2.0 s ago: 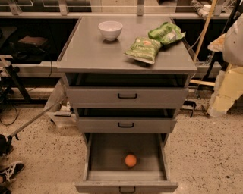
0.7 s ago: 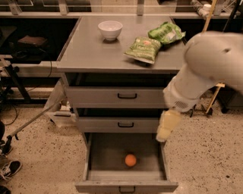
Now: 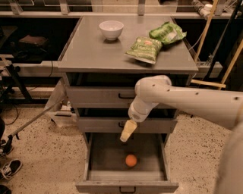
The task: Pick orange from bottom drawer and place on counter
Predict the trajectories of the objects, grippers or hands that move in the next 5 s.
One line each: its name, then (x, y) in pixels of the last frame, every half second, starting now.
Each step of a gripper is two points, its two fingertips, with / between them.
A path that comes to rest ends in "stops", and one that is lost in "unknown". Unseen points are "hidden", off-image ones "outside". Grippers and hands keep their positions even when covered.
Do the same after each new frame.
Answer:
robot gripper: (123, 141)/(133, 113) (124, 142)/(135, 117) (125, 144)/(137, 120) (130, 148)/(141, 125) (140, 155)/(151, 132) (143, 157)/(154, 133) (141, 160)/(153, 137) (138, 159)/(153, 139) (136, 161)/(151, 142) (134, 162)/(150, 144) (130, 158)/(146, 146)

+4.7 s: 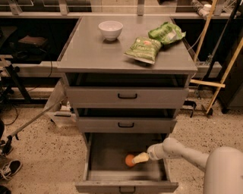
orange: (131, 160) (131, 160) (131, 160) (131, 160) (131, 160) (129, 160) (128, 159) (127, 159) (121, 157) (121, 157) (126, 152)
robot gripper: (133, 162)/(148, 145) (128, 156)/(144, 146) (125, 156)/(143, 148) (123, 160)/(143, 150) (121, 163)/(143, 152) (115, 166)/(136, 155) (112, 166)/(134, 155) (112, 164)/(133, 154) (116, 161)/(127, 155) (117, 162)/(127, 156) (122, 158)/(132, 152)

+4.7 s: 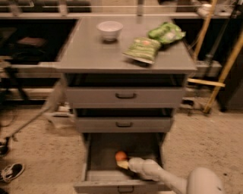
orange: (121, 157) (128, 150) (135, 144) (141, 139) (145, 139) (148, 142) (152, 147) (158, 142) (162, 115) (165, 90) (166, 76)
robot gripper: (117, 163)/(128, 156) (124, 156)/(135, 150) (131, 150)/(142, 143) (137, 146)/(148, 139) (141, 146)/(152, 139) (144, 149)/(155, 142) (148, 154)/(161, 146) (152, 149)/(167, 141) (155, 122)/(173, 114) (157, 96)/(178, 88) (157, 82)/(179, 73)

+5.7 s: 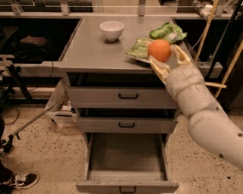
orange: (159, 51) (152, 21) (139, 12) (120, 33) (106, 48) (107, 48) (107, 48) (108, 47) stops
robot gripper: (150, 57)/(172, 45) (143, 28)/(165, 13) (131, 18)/(150, 2) (113, 37)/(128, 24) (98, 50)/(109, 38) (99, 48)/(110, 37) (100, 47)/(111, 37) (99, 53)/(117, 36) (98, 56)/(128, 31) (107, 57)/(147, 29) (134, 61)/(187, 35)

